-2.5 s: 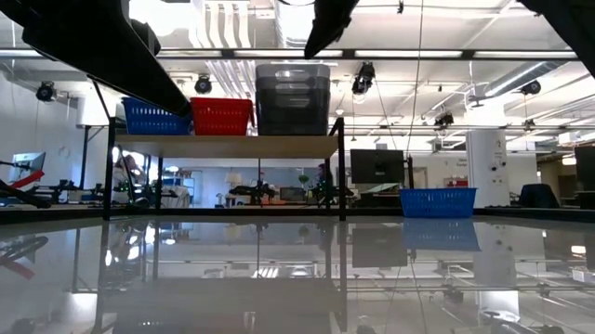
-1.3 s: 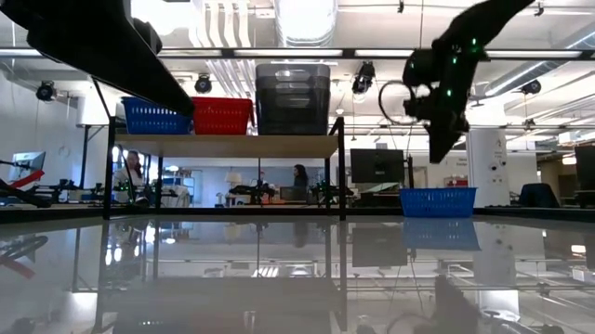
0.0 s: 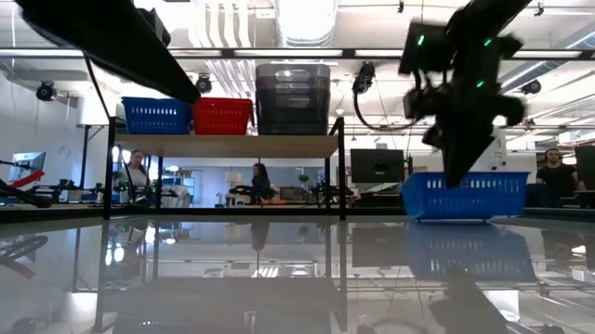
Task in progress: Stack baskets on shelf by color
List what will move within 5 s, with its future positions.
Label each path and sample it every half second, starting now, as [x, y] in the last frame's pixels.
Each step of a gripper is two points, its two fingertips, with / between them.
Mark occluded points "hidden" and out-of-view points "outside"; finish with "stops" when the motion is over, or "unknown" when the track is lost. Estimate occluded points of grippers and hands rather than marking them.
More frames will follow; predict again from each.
blue plastic basket: [465, 196] [366, 190] [191, 197] [153, 199] [153, 199] [153, 199] [153, 199] [160, 163] [178, 76] [190, 23] [173, 66]
robot's left gripper: [197, 100]/[191, 94] outside outside outside [165, 13]/outside [108, 19]/outside [87, 129]/outside [82, 177]/[66, 179] [168, 13]/[168, 13] [195, 5]/[195, 5] [165, 75]/[165, 75]
robot's right gripper: [442, 177]/[442, 177] [399, 167]/[399, 167] [188, 151]/[184, 150] [268, 107]/[252, 110] [444, 84]/[433, 89] [476, 107]/[466, 112] [457, 100]/[449, 103] stops

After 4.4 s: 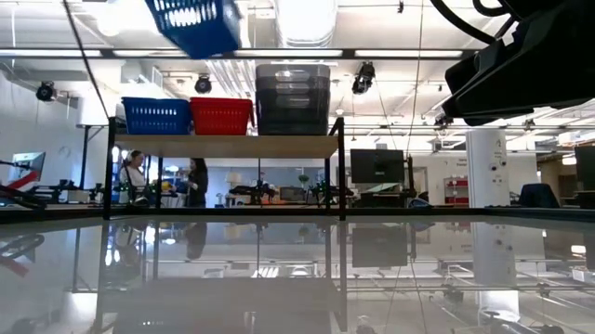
blue plastic basket: [193, 15] [176, 58] [160, 101] [156, 110] stops
robot's left gripper: outside [165, 67]/[165, 67] [166, 91]/[165, 91] [170, 68]/[168, 69] [199, 40]/[202, 31] [211, 48]/[208, 30] [157, 60]/[147, 44] [141, 82]/[136, 77] [141, 100]/[140, 100] [145, 106]/[143, 105] [145, 111]/[144, 110]
robot's right gripper: [457, 100]/[448, 103] [457, 100]/[449, 104] [452, 101]/[444, 104] [457, 124]/[451, 127] [491, 112]/[491, 112] [493, 75]/[493, 75] [491, 55]/[491, 55] [488, 67]/[488, 67] [487, 67]/[487, 67] [457, 98]/[457, 98] [458, 99]/[458, 99]

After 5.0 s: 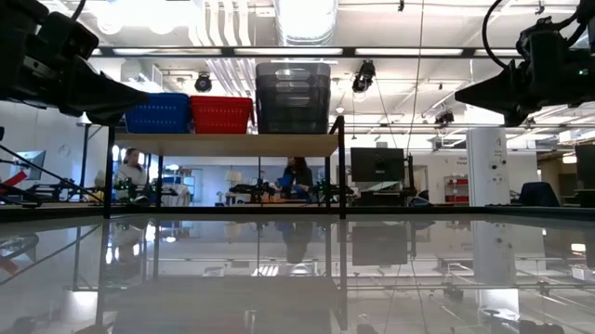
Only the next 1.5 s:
robot's right gripper: [458, 99]/[458, 99] [464, 95]/[464, 95] [470, 83]/[470, 83] [470, 83]/[470, 83]

